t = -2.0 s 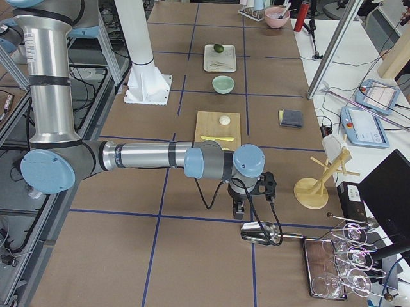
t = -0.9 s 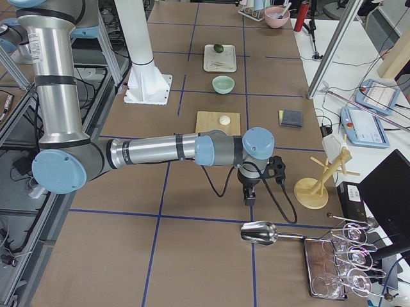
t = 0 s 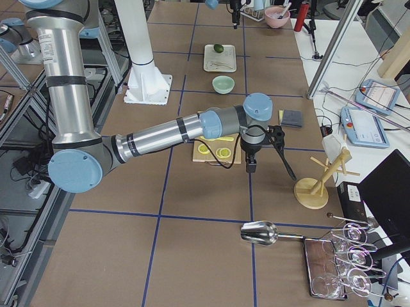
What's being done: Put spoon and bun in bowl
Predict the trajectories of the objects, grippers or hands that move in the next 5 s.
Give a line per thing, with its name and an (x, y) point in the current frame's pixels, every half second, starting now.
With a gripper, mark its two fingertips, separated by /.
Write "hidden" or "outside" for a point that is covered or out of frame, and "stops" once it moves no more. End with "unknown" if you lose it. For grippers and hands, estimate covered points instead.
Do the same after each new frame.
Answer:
robot's left gripper: (236, 30)/(234, 33) (231, 43)/(229, 48) (227, 53)/(226, 58) (227, 58)/(225, 63) (225, 60)/(223, 66) (224, 62)/(222, 67) (223, 62)/(222, 67) (223, 64)/(222, 67) (223, 65)/(222, 67) (223, 62)/(222, 63) (223, 59)/(222, 61)
robot's right gripper: (246, 144)/(247, 163) (241, 128)/(241, 146) (238, 123)/(238, 140) (236, 118)/(235, 134) (233, 116)/(233, 130) (231, 114)/(231, 129) (230, 113)/(230, 127) (229, 112)/(230, 126) (230, 110)/(230, 124) stops

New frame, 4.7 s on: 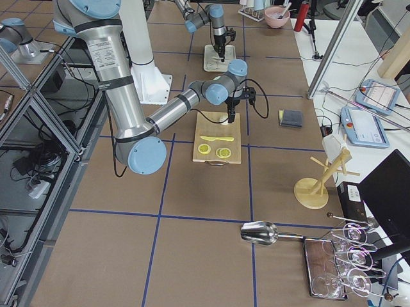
white bun: (225, 120) (225, 120) (225, 120) (225, 120) (226, 118) (227, 116) (228, 114) (229, 111) (230, 106) (232, 95) (229, 82)
white spoon: (222, 60) (224, 62) (227, 63) (228, 65) hidden hidden hidden hidden hidden hidden (231, 84)
robot's left gripper: (222, 60)/(222, 61) (224, 60)/(223, 62) (226, 64)/(226, 65) (227, 66)/(227, 67) (227, 70)/(228, 71) (228, 75)/(229, 76) (227, 79)/(228, 79) (229, 79)/(230, 80) (230, 74)/(233, 77) (231, 60)/(234, 64) (241, 40)/(242, 46)
robot's right gripper: (229, 108)/(230, 122) (229, 108)/(230, 120) (227, 114)/(227, 126) (225, 113)/(226, 125) (225, 116)/(225, 124) (226, 117)/(226, 120) (228, 113)/(228, 116) (230, 112)/(230, 114) (231, 108)/(231, 109) (233, 94)/(233, 96) (229, 81)/(229, 82)

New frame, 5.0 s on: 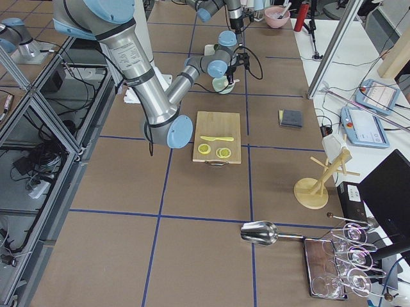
robot's left gripper: (241, 40)/(242, 46) (249, 17)/(249, 25) (252, 1)/(249, 10) outside outside outside outside outside stops
robot's right gripper: (229, 81)/(229, 82) (226, 75)/(226, 76) (225, 73)/(226, 78) (225, 68)/(226, 80) (225, 69)/(227, 80) (226, 69)/(228, 80) (228, 73)/(230, 84) (232, 91)/(235, 103) (235, 118)/(240, 133) (228, 160)/(234, 179) (221, 192)/(227, 215)

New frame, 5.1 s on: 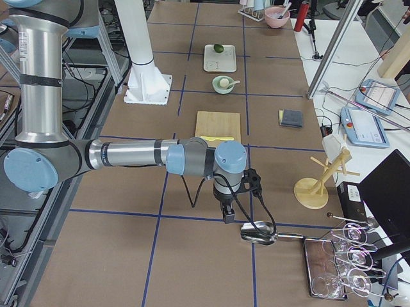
robot's right gripper: (220, 195)/(226, 218) (222, 195)/(225, 218) (221, 194)/(222, 218) (223, 193)/(223, 217) (224, 192)/(224, 216) (225, 192)/(224, 216) (225, 191)/(225, 215) (226, 191)/(226, 215) (226, 190)/(227, 214) stops

